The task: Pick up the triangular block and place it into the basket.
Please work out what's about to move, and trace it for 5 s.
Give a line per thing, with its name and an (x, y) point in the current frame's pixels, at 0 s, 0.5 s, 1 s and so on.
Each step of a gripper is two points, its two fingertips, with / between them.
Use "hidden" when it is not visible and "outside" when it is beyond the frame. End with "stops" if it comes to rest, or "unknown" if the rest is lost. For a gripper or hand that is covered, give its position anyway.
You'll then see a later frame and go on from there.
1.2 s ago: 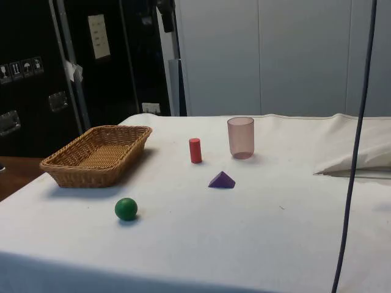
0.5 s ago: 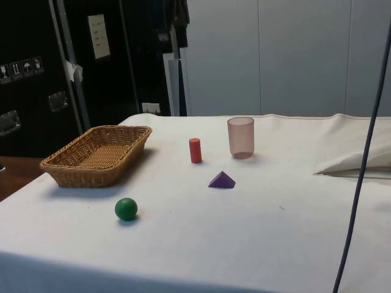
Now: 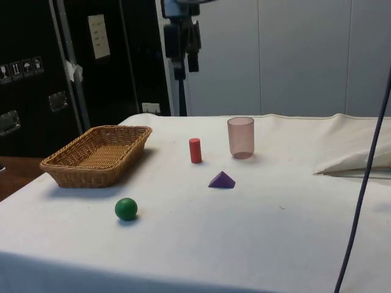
purple triangular block: (222, 181) (222, 181) (222, 181) (222, 181) (222, 181) (222, 181) (222, 181) (222, 181) (219, 177) (212, 164) (197, 145)
robot gripper: (180, 79)/(194, 71) (190, 103)/(202, 93) (200, 126)/(212, 113) (208, 146)/(221, 131) (212, 162)/(226, 146) (214, 173)/(226, 156) (215, 180)/(226, 163) (216, 184)/(225, 171) (215, 179)/(221, 172) (207, 166)/(213, 158) (192, 147)/(198, 139)

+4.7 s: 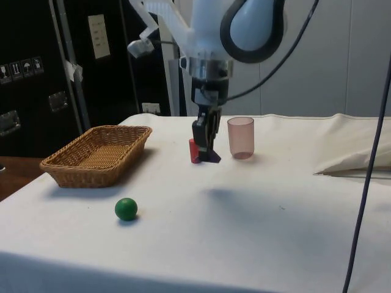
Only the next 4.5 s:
purple triangular block: (208, 156) (189, 139) (169, 127) (148, 121) (127, 121) (114, 127) (107, 136) (104, 144) (108, 149) (113, 154)
robot gripper: (203, 159)/(209, 151) (185, 140)/(191, 133) (165, 128)/(171, 122) (143, 123)/(150, 116) (121, 122)/(129, 116) (109, 128)/(117, 122) (101, 138)/(110, 131) (95, 144)/(106, 136) (92, 145)/(109, 134) (89, 146)/(111, 132)

